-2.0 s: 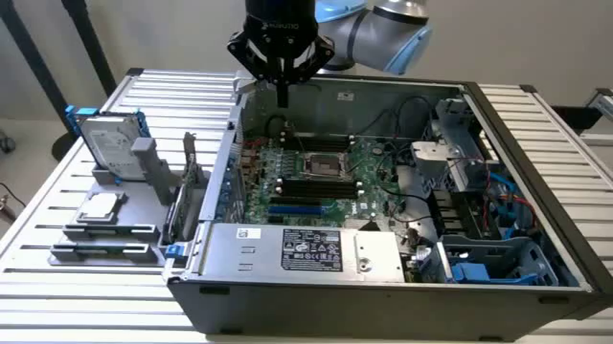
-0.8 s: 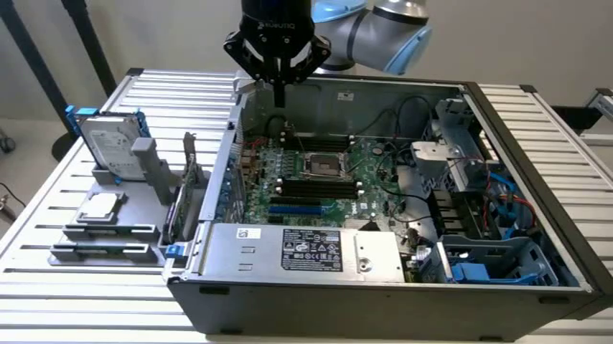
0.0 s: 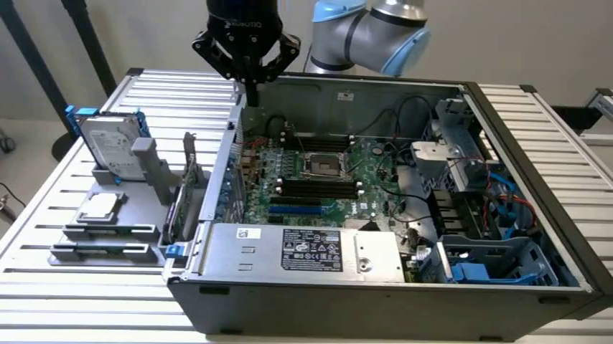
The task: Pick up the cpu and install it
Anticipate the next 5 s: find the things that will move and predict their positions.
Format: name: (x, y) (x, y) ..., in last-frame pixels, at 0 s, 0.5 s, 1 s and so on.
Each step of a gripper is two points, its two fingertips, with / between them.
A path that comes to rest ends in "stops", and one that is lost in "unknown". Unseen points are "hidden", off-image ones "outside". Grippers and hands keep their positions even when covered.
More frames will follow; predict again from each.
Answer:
gripper: (255, 104)/(255, 104) (239, 103)/(239, 103) (223, 103)/(222, 103) (206, 102)/(206, 102) (190, 103)/(189, 103) (174, 105)/(174, 105) (158, 108)/(158, 107) (143, 110)/(142, 110) (128, 112)/(128, 112) (113, 113)/(113, 113) (98, 114)/(98, 114)

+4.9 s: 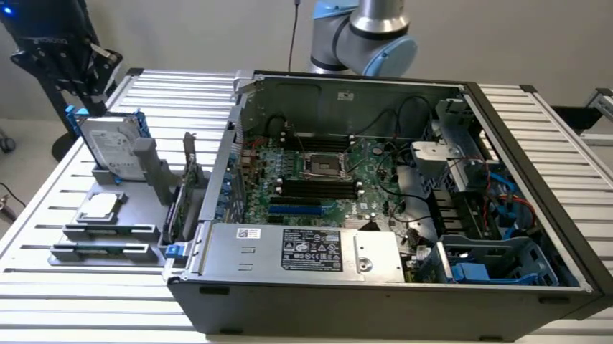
gripper: (101, 114)/(101, 114) (86, 115)/(85, 115) (71, 116)/(70, 116) (63, 116)/(63, 116) (63, 116)/(63, 116) (63, 116)/(63, 116) (63, 116)/(63, 116) (69, 116)/(57, 115) (75, 118)/(49, 115) (83, 121)/(45, 118) (86, 126)/(48, 123)

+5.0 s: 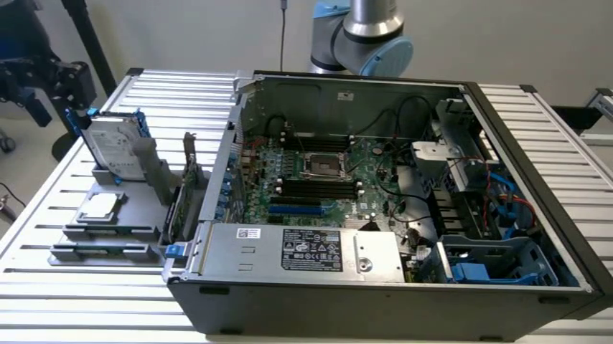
gripper: (86, 126)/(48, 123) (89, 130)/(51, 129) (92, 134)/(53, 135) (94, 139)/(56, 141) (95, 146)/(57, 148) (96, 154)/(58, 156) (97, 162)/(59, 163) (99, 168)/(62, 170) (104, 173)/(67, 175) (108, 177)/(72, 178) (110, 181)/(75, 181)

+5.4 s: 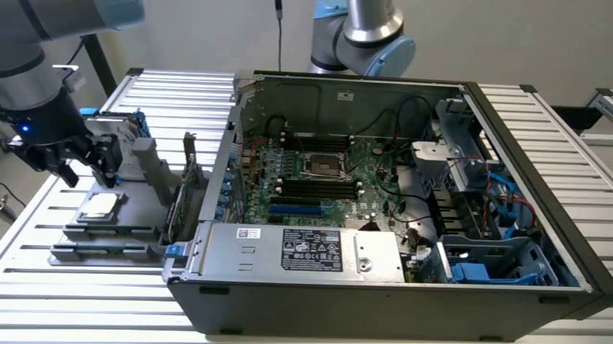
gripper: (112, 184)/(77, 184) (113, 188)/(79, 188) (113, 192)/(79, 192) (113, 197)/(79, 197) (113, 201)/(80, 201) (115, 204)/(81, 203) (116, 206)/(83, 205) stops

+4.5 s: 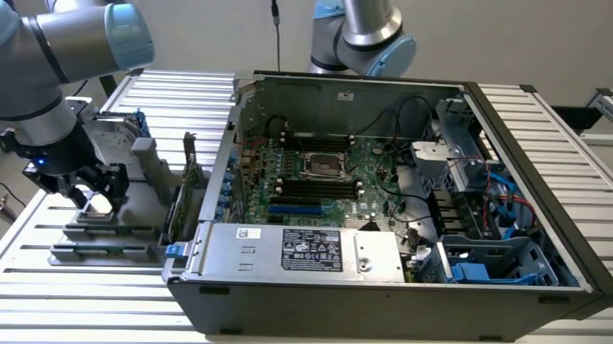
silver square CPU: (101, 205) (101, 205) (101, 205) (101, 205) (101, 205) (101, 205) (101, 205) (101, 205) (100, 203) (96, 197) (92, 189)
gripper: (118, 207)/(85, 206) (118, 207)/(86, 206) (119, 207)/(86, 206) (119, 208)/(86, 206) (119, 208)/(86, 206) (117, 208)/(88, 207) (116, 208)/(90, 207) (116, 208)/(90, 207) (115, 207)/(89, 206) (112, 202)/(85, 201) (107, 194)/(79, 193)

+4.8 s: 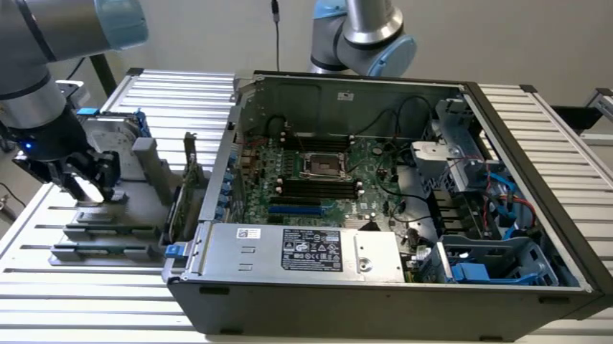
silver square CPU: (94, 193) (88, 184) (85, 175) (83, 165) (81, 155) (88, 144) (95, 133) (106, 123) (117, 113) (132, 109) (150, 109)
gripper: (109, 197)/(81, 196) (104, 189)/(76, 188) (100, 180)/(71, 178) (98, 170)/(68, 169) (99, 160)/(67, 158) (104, 149)/(72, 147) (113, 137)/(80, 135) (124, 125)/(89, 123) (136, 115)/(101, 113) (153, 113)/(117, 110) (171, 112)/(135, 110)

